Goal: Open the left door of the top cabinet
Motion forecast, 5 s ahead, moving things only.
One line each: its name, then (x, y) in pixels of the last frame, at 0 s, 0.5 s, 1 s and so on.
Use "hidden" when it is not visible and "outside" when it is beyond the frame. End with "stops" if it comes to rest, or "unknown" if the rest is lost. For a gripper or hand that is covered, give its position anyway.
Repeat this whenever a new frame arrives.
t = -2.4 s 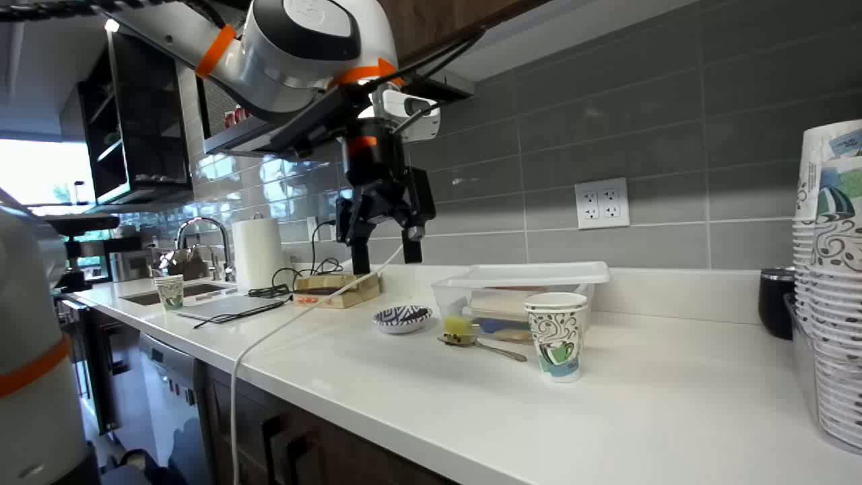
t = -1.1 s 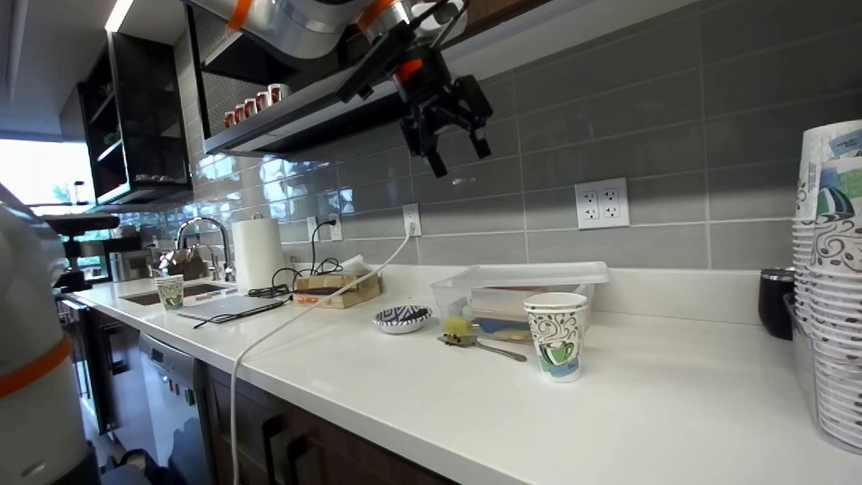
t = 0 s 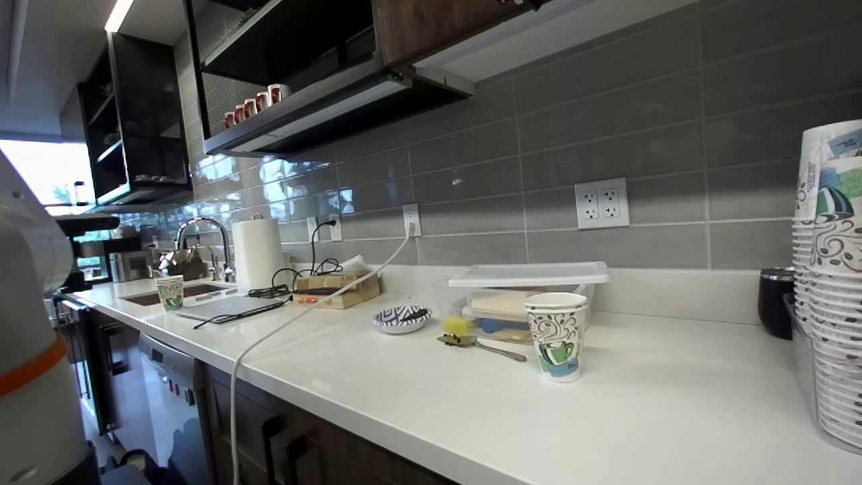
brown wooden cabinet door: (431, 23) (431, 23) (431, 23) (431, 23) (431, 23) (431, 23) (422, 22) (412, 22) (403, 22) (397, 24) (390, 25)

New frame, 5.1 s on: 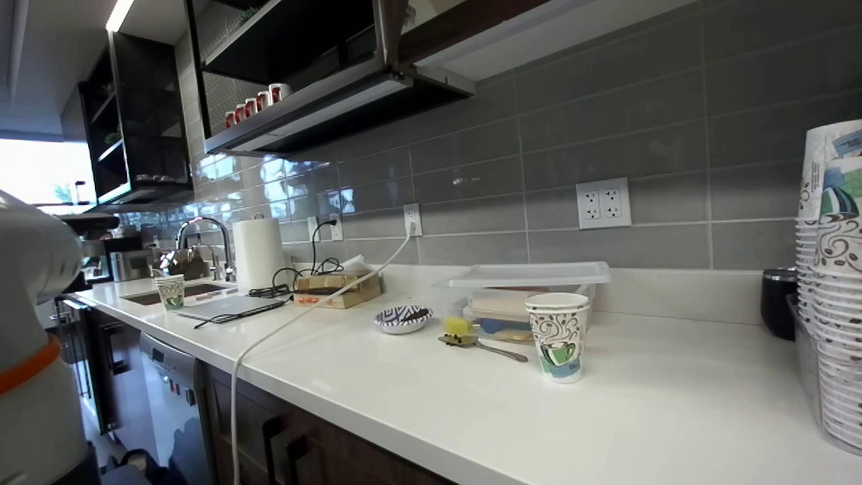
brown wooden cabinet door: (389, 26) (387, 27) (385, 28) (382, 30) (382, 30) (382, 30) (384, 30) (389, 26) (395, 23) (401, 22) (409, 22)

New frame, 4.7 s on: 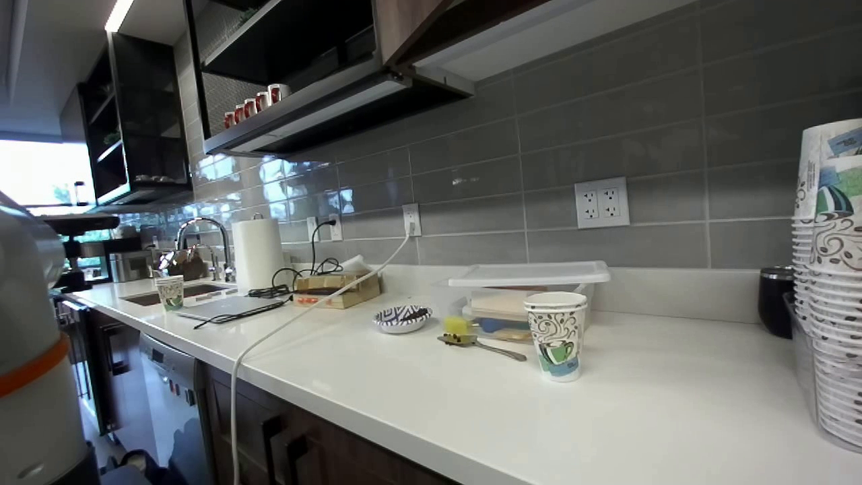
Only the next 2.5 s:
brown wooden cabinet door: (404, 22) (414, 22) (424, 23) stops

